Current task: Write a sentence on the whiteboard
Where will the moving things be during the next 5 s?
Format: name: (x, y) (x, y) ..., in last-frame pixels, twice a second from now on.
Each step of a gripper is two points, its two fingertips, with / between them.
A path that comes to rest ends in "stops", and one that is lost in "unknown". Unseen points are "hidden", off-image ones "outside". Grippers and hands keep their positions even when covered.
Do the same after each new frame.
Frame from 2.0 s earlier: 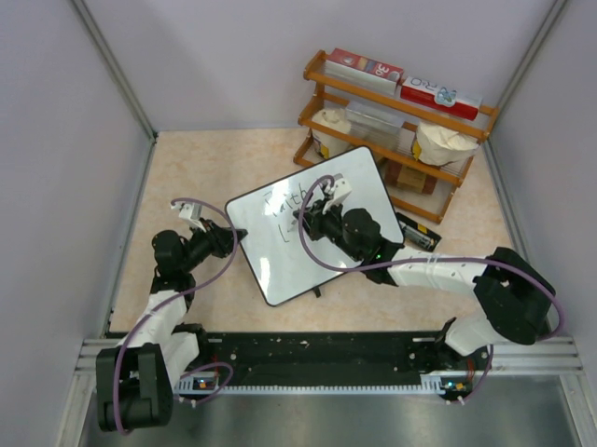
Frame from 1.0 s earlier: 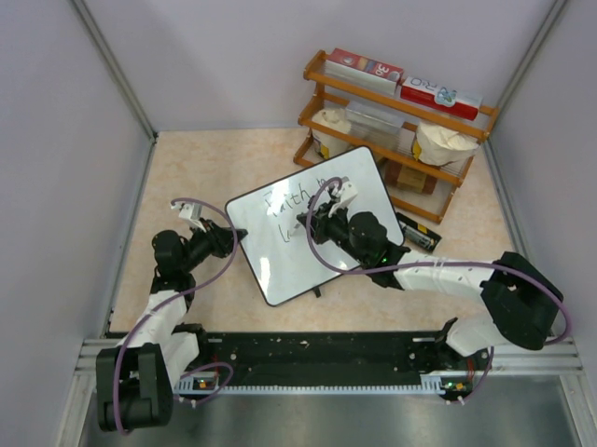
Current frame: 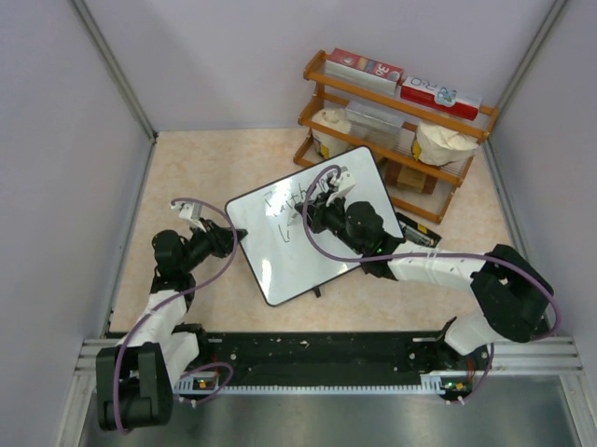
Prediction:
white marker with black cap: (302, 205) (309, 197) (309, 197) (308, 206) (311, 216) (309, 218) (306, 212) (307, 208) (311, 204) stops
robot's right gripper: (298, 203)/(299, 203) (305, 195)/(306, 194) (305, 195)/(306, 195) (304, 204)/(305, 204) (307, 215)/(308, 215) (304, 218)/(305, 218) (300, 207)/(301, 207) (303, 205)/(304, 205) (308, 202)/(309, 202) (313, 200)/(314, 200) (309, 206)/(310, 206)

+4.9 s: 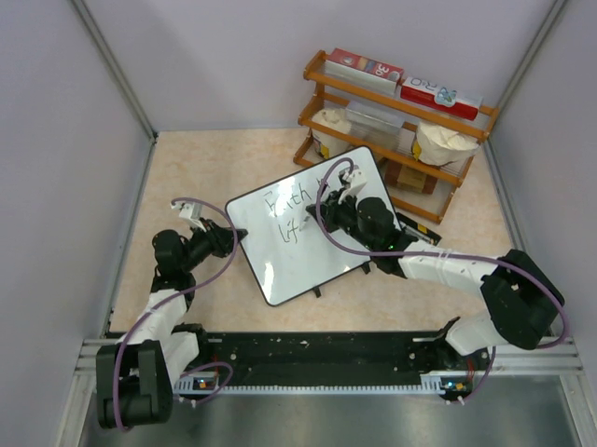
white marker with black cap: (312, 207) (315, 203) (317, 196) (314, 200) (313, 204) (317, 203) (329, 198) (346, 196) (350, 198) (341, 198) (327, 195)
robot's right gripper: (309, 206)/(310, 205) (313, 203)/(314, 202) (314, 195)/(315, 195) (310, 199)/(311, 199) (310, 204)/(311, 204) (315, 203)/(316, 203) (323, 193)/(324, 193) (345, 195)/(346, 195) (349, 196)/(350, 196) (340, 197)/(341, 197) (323, 187)/(324, 187)

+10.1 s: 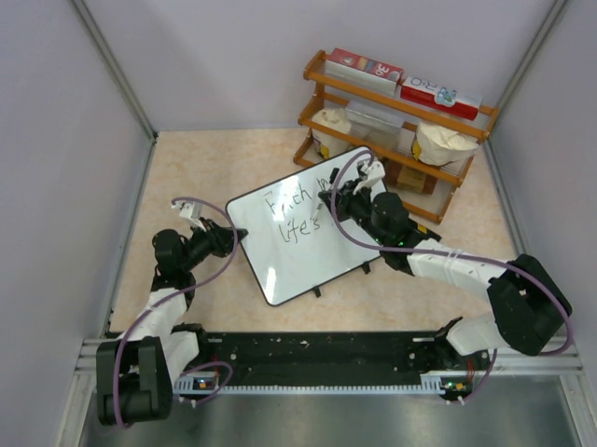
white marker with black cap: (325, 195) (322, 191) (321, 192) (320, 193) (320, 195) (322, 197) (340, 183) (349, 187) (355, 193) (351, 191) (345, 188)
robot's right gripper: (322, 192)/(323, 192) (319, 189)/(320, 189) (318, 190)/(320, 190) (317, 191)/(318, 191) (316, 193)/(317, 192) (318, 196)/(319, 195) (336, 179)/(337, 179) (350, 186)/(351, 186) (352, 190)/(353, 190) (349, 189)/(350, 189) (342, 185)/(343, 185)

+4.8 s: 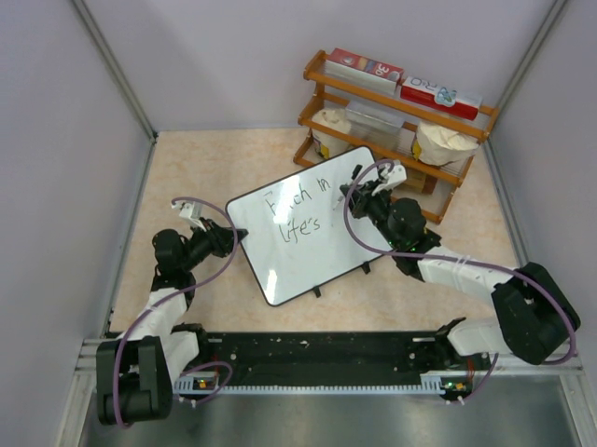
white marker with black cap: (346, 188) (344, 187) (342, 188) (341, 190) (343, 191) (344, 188) (344, 189) (344, 195) (341, 199) (351, 186) (350, 187)
robot's right gripper: (343, 185)/(344, 185) (341, 184)/(342, 184) (337, 187)/(338, 187) (339, 190)/(340, 189) (340, 190)/(342, 190) (341, 186)/(342, 185) (341, 187)/(342, 187) (342, 194)/(343, 194) (337, 198)/(338, 198) (350, 184)/(351, 184) (348, 185)/(349, 185)

